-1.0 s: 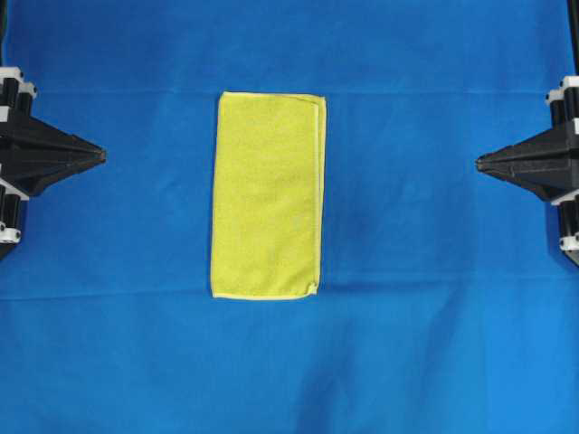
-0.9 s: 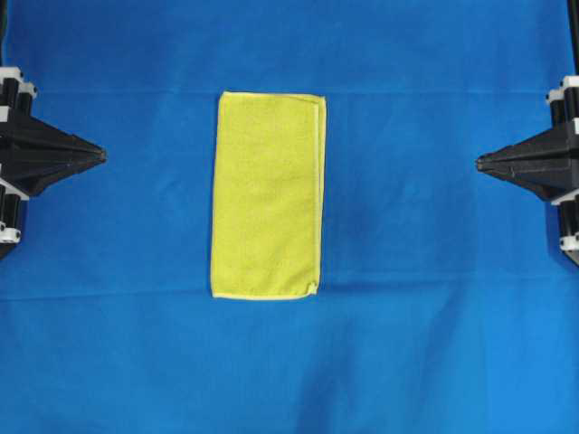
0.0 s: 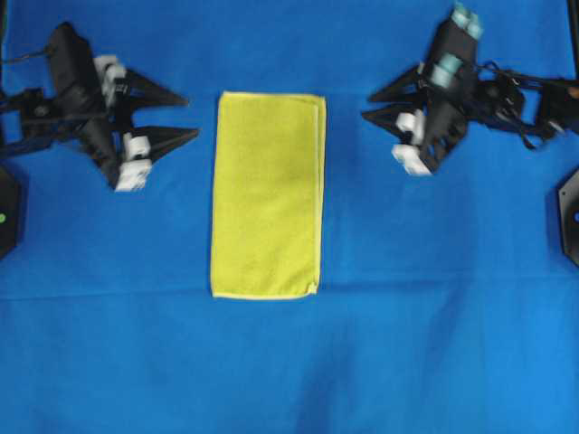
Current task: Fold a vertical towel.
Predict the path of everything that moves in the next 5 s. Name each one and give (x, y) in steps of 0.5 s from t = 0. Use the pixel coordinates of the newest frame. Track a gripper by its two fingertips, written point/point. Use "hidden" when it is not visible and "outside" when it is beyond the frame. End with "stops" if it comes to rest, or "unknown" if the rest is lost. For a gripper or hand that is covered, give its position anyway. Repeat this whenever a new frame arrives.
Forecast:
yellow towel: (269, 195) (269, 195) (269, 195) (270, 190) (271, 180) (276, 163) (278, 169) (280, 179) (281, 201) stops
robot's left gripper: (189, 96)/(202, 137) (214, 78)/(236, 121) (223, 80)/(246, 120) (235, 95)/(241, 106) (239, 92)/(243, 100) (243, 65)/(247, 73) (241, 58)/(244, 67) (238, 116)/(240, 126) (241, 209)/(241, 219) (247, 225)/(247, 235) (246, 221)/(246, 258)
robot's right gripper: (356, 127)/(372, 87) (325, 118)/(344, 75) (310, 121)/(327, 79) (313, 107)/(319, 92) (315, 105)/(321, 90) (321, 78)/(329, 63) (326, 65)/(334, 49) (337, 126)/(342, 108) (339, 203)/(341, 184) (337, 215)/(339, 198) (333, 249)/(337, 202)

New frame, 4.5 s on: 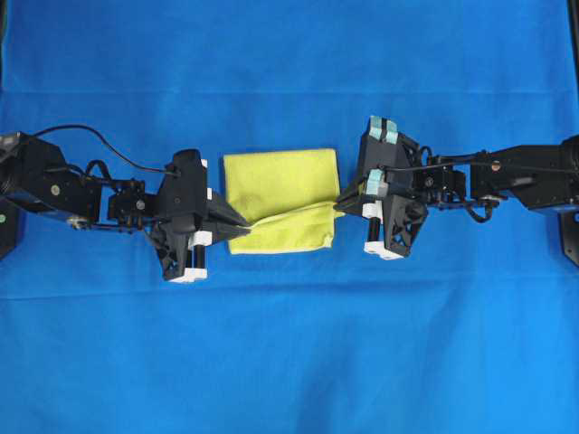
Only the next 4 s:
robot's left gripper: (247, 225)/(247, 235) (246, 221)/(246, 257) (236, 235)/(231, 285) (172, 203)/(159, 264) (72, 159)/(56, 225) (52, 157)/(41, 215) stops
robot's right gripper: (337, 215)/(339, 197) (333, 249)/(337, 201) (340, 275)/(338, 223) (384, 249)/(377, 184) (503, 197)/(497, 126) (524, 195)/(523, 134) (522, 196)/(521, 136) stops

